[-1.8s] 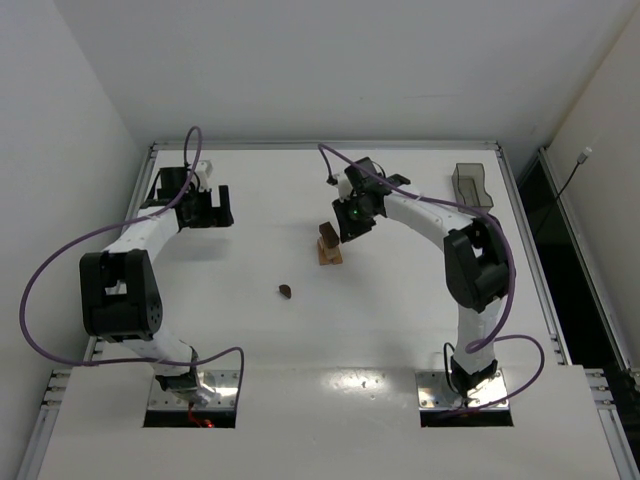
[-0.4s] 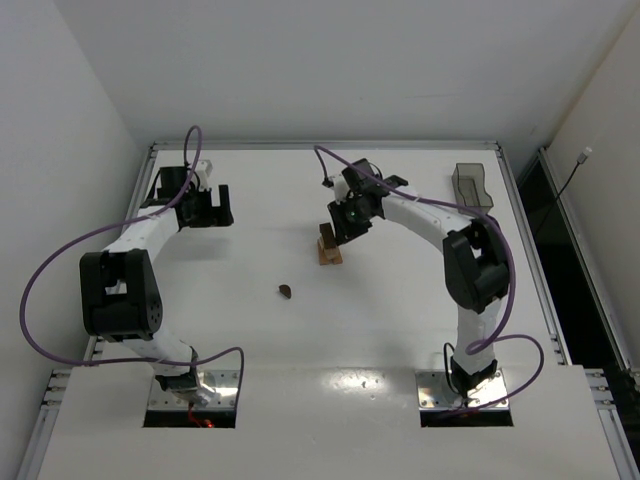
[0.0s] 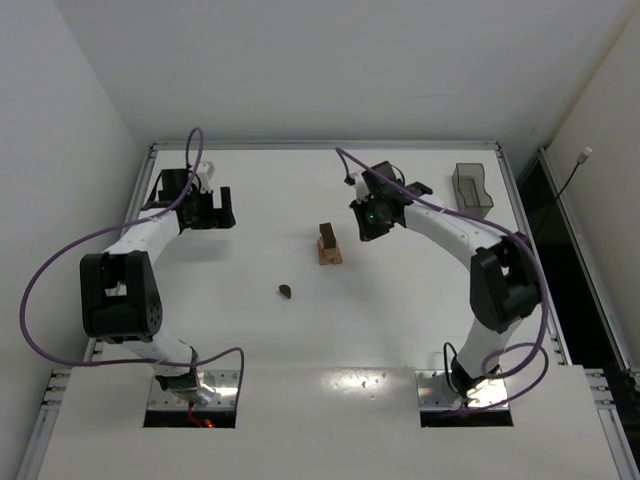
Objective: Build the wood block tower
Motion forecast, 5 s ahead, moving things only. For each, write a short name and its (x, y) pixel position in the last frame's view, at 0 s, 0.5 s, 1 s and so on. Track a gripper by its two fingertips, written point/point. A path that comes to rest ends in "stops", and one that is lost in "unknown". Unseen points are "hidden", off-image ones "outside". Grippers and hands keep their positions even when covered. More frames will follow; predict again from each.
small dark rounded wood block: (285, 291) (285, 291) (285, 291) (285, 291) (285, 291) (285, 291) (285, 291) (283, 276) (277, 262) (276, 255) (281, 250)
robot's left gripper: (208, 223)/(237, 223) (253, 254)/(277, 269) (267, 271)/(289, 281) (278, 285)/(293, 297) (281, 281)/(295, 293) (282, 286)/(293, 295) (284, 289)/(291, 294) (285, 276)/(291, 281) (268, 261)/(276, 267) (274, 259)/(282, 265) (277, 250)/(284, 256)
robot's right gripper: (361, 239)/(361, 239) (403, 232)/(410, 229) (407, 234)/(415, 231) (407, 234)/(414, 231) (406, 234)/(414, 231) (404, 235)/(413, 232) (401, 239)/(413, 235) (382, 243)/(400, 235) (358, 231)/(366, 226) (329, 230)/(339, 220) (316, 233)/(329, 225)

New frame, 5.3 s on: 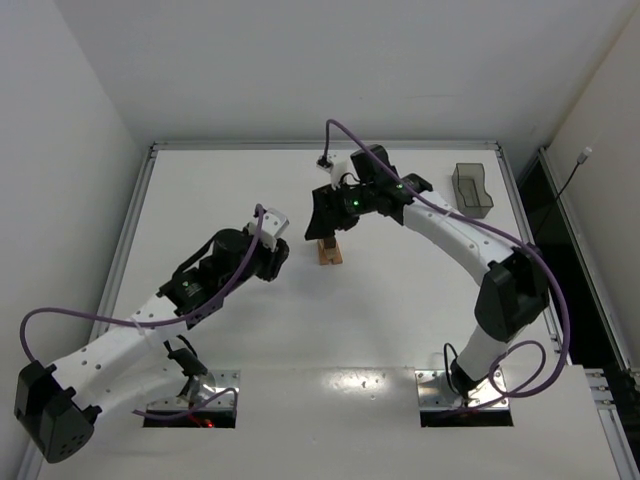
small dark rounded wood block: (284, 248) (289, 249) (292, 249) hidden hidden hidden (295, 245) stops
robot's left gripper: (279, 248)/(287, 254) (285, 249)/(293, 255) (288, 250)/(296, 255) (290, 251)/(298, 257) (289, 253)/(297, 258) (291, 248)/(298, 254) (288, 245)/(296, 251) (290, 246)/(298, 251) stops
robot's right gripper: (306, 238)/(318, 231) (293, 237)/(303, 229) (289, 246)/(299, 237) (286, 249)/(296, 240) (286, 251)/(295, 242) (290, 247)/(298, 239) (295, 244)/(302, 238) (298, 246)/(305, 240) (297, 248)/(304, 242) (295, 250)/(299, 246) (294, 250)/(297, 248)

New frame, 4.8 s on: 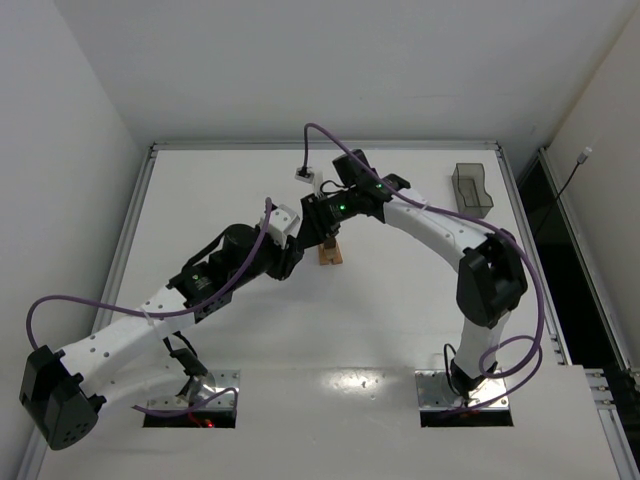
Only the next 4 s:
small dark rounded wood block: (299, 247) (299, 247) (306, 244) (324, 237) (331, 232) stops
robot's left gripper: (293, 249)/(301, 255) (287, 244)/(307, 259) (264, 234)/(297, 251) (227, 234)/(264, 242) (227, 235)/(263, 243) (230, 235)/(265, 245) (231, 236)/(266, 245) (231, 236)/(267, 245) (227, 244)/(261, 253)
robot's right gripper: (295, 250)/(297, 248) (294, 252)/(296, 250) (304, 250)/(308, 247) (328, 231)/(333, 229) (328, 231)/(334, 228) (323, 228)/(329, 226) (323, 231)/(329, 229) (317, 234)/(335, 228) (325, 212)/(348, 200)

